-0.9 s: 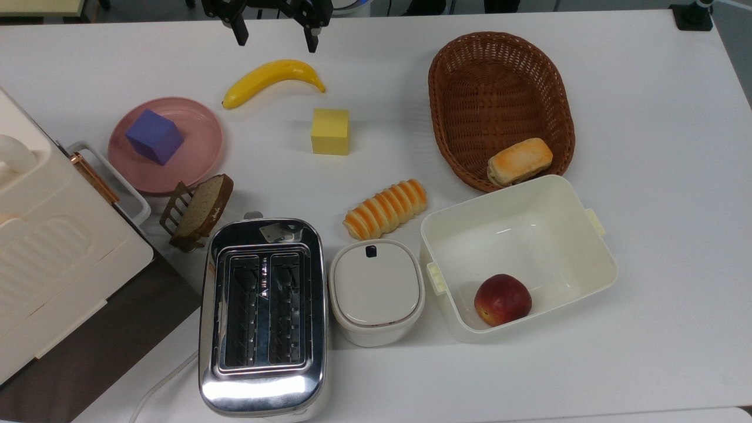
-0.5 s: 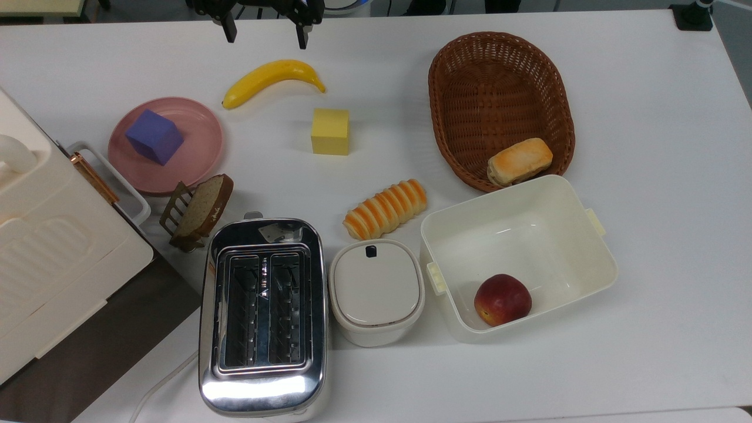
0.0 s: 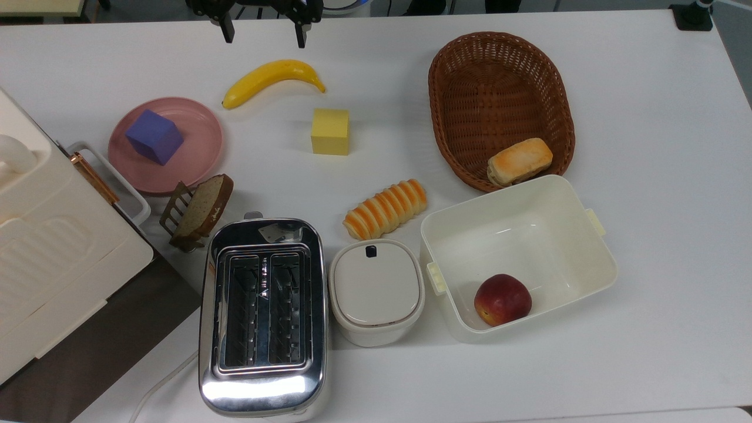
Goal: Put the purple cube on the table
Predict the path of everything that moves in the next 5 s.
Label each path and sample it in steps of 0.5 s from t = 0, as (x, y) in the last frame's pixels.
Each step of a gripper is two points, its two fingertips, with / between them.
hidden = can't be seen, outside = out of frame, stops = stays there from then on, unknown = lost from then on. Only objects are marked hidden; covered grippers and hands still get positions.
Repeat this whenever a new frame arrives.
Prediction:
purple cube: (154, 136) (154, 136) (154, 136) (154, 136) (154, 136) (154, 136) (154, 136) (154, 136) (148, 135) (149, 135) (188, 116)
gripper: (233, 38)/(299, 43) (229, 38)/(292, 47) (171, 27)/(226, 46) (128, 53)/(174, 77) (133, 94)/(177, 117) (132, 106)/(175, 129) (126, 111)/(168, 134) (124, 113)/(167, 137) (134, 125)/(160, 139) (134, 125)/(160, 139) (171, 108)/(200, 121)

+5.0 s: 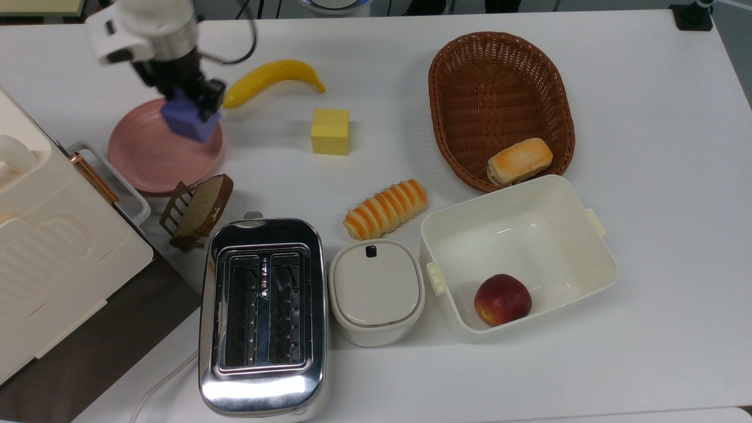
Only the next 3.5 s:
purple cube: (190, 115) (229, 114) (266, 138) (275, 155) stops
gripper: (176, 104)/(205, 117) (213, 102)/(241, 113) (248, 128)/(277, 135) (261, 148)/(290, 154) (248, 145)/(299, 156) (229, 107)/(287, 121) (262, 35)/(327, 45) (239, 18)/(306, 24)

